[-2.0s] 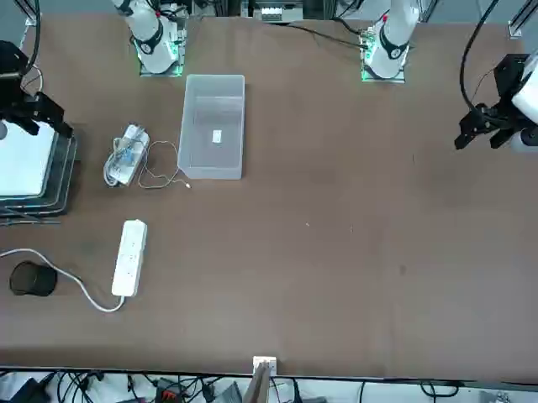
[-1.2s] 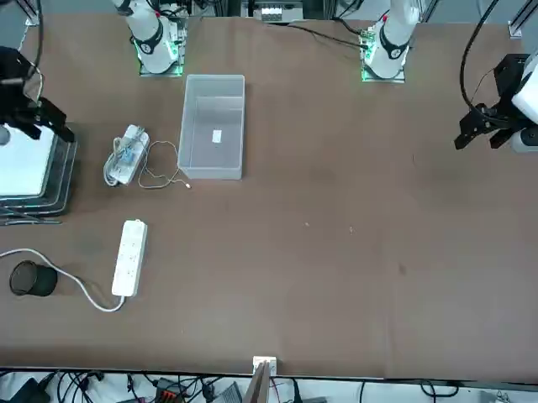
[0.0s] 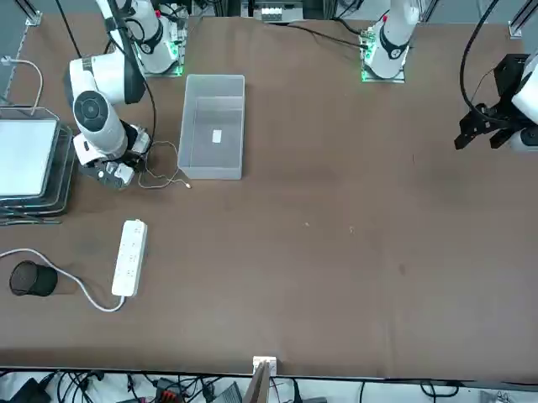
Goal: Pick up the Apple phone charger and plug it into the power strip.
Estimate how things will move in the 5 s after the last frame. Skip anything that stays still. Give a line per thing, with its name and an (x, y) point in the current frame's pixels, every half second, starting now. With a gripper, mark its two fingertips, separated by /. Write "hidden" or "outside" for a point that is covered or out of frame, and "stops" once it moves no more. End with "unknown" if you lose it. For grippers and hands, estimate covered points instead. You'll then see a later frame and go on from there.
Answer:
left gripper: (138, 157)/(124, 155) (136, 157)/(122, 154) (133, 159)/(121, 154) (133, 159)/(121, 154) (131, 159)/(122, 154) (131, 159)/(122, 154) (131, 159)/(122, 154) (132, 159)/(123, 156) (133, 161)/(124, 157) (134, 164)/(125, 160) (133, 173)/(125, 170)

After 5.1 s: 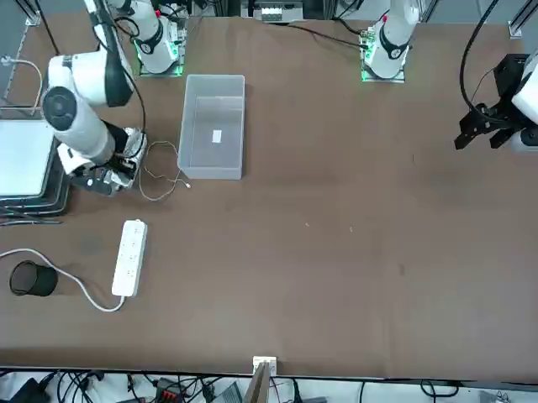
left gripper: (133, 175)/(124, 172) (136, 199)/(127, 198) (137, 219)/(129, 218) (136, 224)/(127, 223) (137, 228)/(128, 226) stops

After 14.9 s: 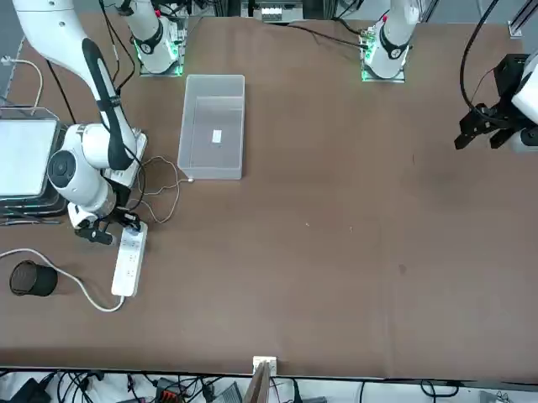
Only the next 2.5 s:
left gripper: (140, 228)/(128, 224) (141, 227)/(126, 224) (144, 227)/(127, 223) (130, 222)/(114, 218) (109, 200)/(86, 196) (85, 171)/(52, 170)

